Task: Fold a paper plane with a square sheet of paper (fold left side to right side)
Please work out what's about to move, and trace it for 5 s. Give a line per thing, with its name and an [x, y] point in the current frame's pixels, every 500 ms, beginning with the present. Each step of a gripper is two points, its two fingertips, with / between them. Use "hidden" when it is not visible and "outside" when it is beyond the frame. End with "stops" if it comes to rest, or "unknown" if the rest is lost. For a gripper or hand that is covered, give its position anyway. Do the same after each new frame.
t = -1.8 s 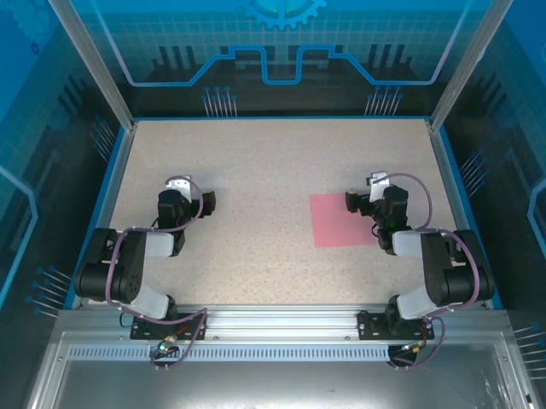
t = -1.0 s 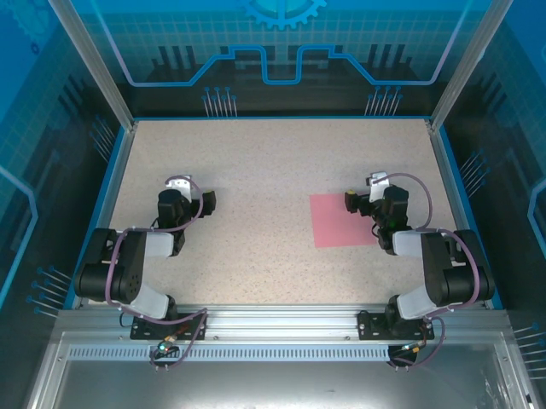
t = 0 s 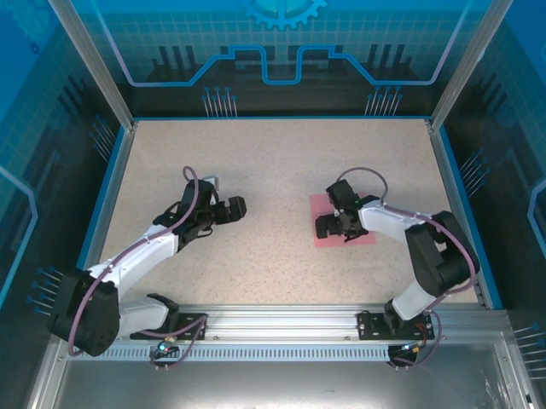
pink paper sheet: [343, 219] [333, 223] [321, 225] [316, 225] [316, 225] [316, 224] [314, 220] [308, 211] [301, 203] [295, 203] [289, 216]
robot's left gripper: [214, 210]/[240, 205] [213, 212]/[240, 207] [212, 214]/[239, 208] [227, 213]/[248, 207] [285, 226]/[295, 224] [293, 242]/[300, 240] [293, 241]/[299, 240] [284, 232]/[292, 231] [253, 212]/[265, 208] [261, 200]/[269, 201] [266, 204]/[266, 204]
robot's right gripper: [324, 231]/[352, 228] [319, 230]/[348, 228] [285, 240]/[313, 236] [285, 229]/[314, 227] [321, 211]/[349, 213] [321, 213]/[348, 215] [309, 223]/[333, 223] [308, 232]/[316, 232] [302, 217]/[306, 217] [287, 214]/[289, 212] [289, 210]/[297, 207]

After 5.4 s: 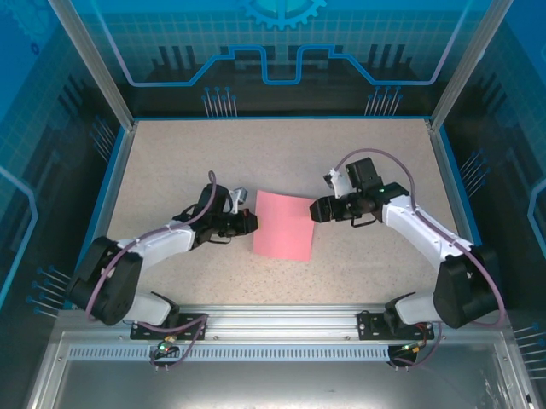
robot's left gripper: [259, 224]/[259, 224] [251, 229]/[251, 229] [262, 222]/[271, 219] [280, 222]/[288, 220] [284, 223]/[287, 222] [280, 220]/[285, 219] [269, 229]/[280, 226] [274, 231]/[284, 229] stops
robot's right gripper: [311, 214]/[326, 212] [300, 236]/[302, 236] [299, 237]/[301, 237] [302, 228]/[308, 229] [289, 218]/[296, 221] [294, 223]/[294, 223] [300, 226]/[300, 226] [301, 222]/[310, 224] [314, 225]/[326, 226] [311, 225]/[322, 226] [306, 230]/[315, 231]

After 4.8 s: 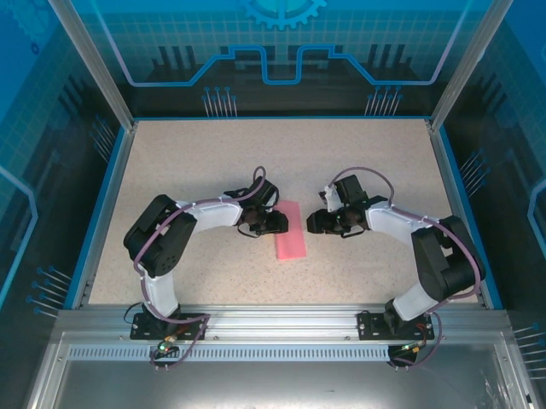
robot's left gripper: [273, 231]/[284, 230] [273, 231]/[284, 230] [273, 231]/[284, 230] [274, 219]/[279, 219] [288, 227]/[291, 227] [281, 231]/[285, 231] [270, 228]/[274, 227] [285, 236]/[288, 235] [285, 236]/[289, 235] [284, 236]/[288, 236] [283, 260]/[287, 260]
robot's right gripper: [308, 228]/[319, 228] [298, 233]/[301, 234] [297, 234]/[300, 235] [297, 235]/[300, 235] [297, 235]/[300, 235] [297, 235]/[300, 235] [297, 235]/[300, 235] [296, 235]/[299, 235] [292, 226]/[295, 226] [287, 220]/[290, 220] [288, 221]/[290, 222]

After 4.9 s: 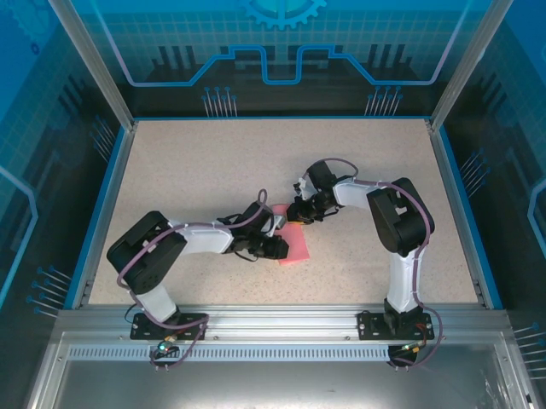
robot's left gripper: [283, 254]/[287, 255] [281, 270]/[286, 271] [280, 240]/[285, 240] [288, 248]/[292, 248] [287, 247]/[292, 247] [287, 246]/[292, 246] [281, 234]/[286, 234] [281, 226]/[286, 225] [275, 203]/[280, 201] [270, 198]/[276, 196] [269, 218]/[275, 216]
robot's right gripper: [288, 221]/[290, 222] [287, 221]/[290, 222] [286, 220]/[289, 221] [284, 219]/[288, 219] [298, 223]/[304, 223] [296, 255]/[299, 255] [296, 254]/[299, 255] [297, 252]/[299, 252] [297, 252]/[299, 252] [297, 253]/[300, 253] [303, 227]/[315, 228]

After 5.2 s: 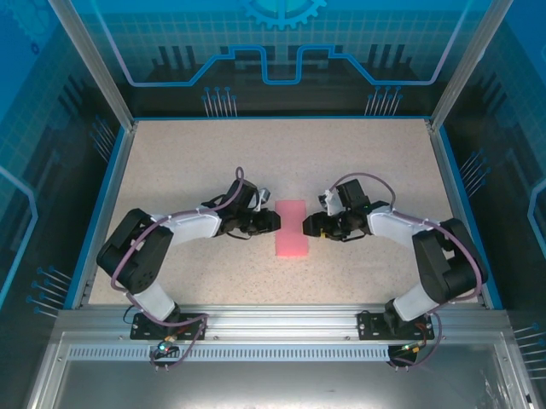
robot's left gripper: [274, 227]/[280, 226] [271, 228]/[278, 227] [277, 234]/[291, 240] [292, 247]/[310, 261] [292, 239]/[310, 254] [296, 245]/[300, 248] [297, 247]/[297, 247] [287, 240]/[287, 241] [282, 236]/[282, 236] [280, 233]/[280, 233] [280, 232]/[280, 232]
robot's right gripper: [303, 231]/[315, 234] [298, 234]/[308, 239] [291, 218]/[301, 223] [290, 210]/[299, 215] [290, 211]/[299, 216] [290, 212]/[300, 218] [294, 203]/[304, 208] [316, 213]/[319, 214] [306, 245]/[306, 245] [306, 252]/[306, 252] [307, 252]/[307, 252]

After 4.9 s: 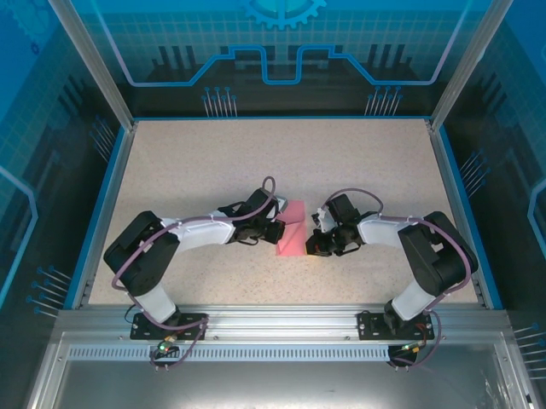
robot's left gripper: [280, 232]/[280, 232] [279, 233]/[279, 233] [279, 233]/[279, 233] [280, 233]/[280, 233] [281, 233]/[281, 233] [281, 233]/[281, 233] [281, 233]/[283, 233] [277, 230]/[283, 233] [282, 242]/[288, 243] [287, 250]/[292, 251] [285, 250]/[291, 251]
robot's right gripper: [307, 252]/[307, 252] [307, 252]/[307, 252] [307, 252]/[307, 252] [307, 247]/[307, 247] [291, 225]/[291, 225] [290, 230]/[290, 230] [293, 233]/[293, 233] stops

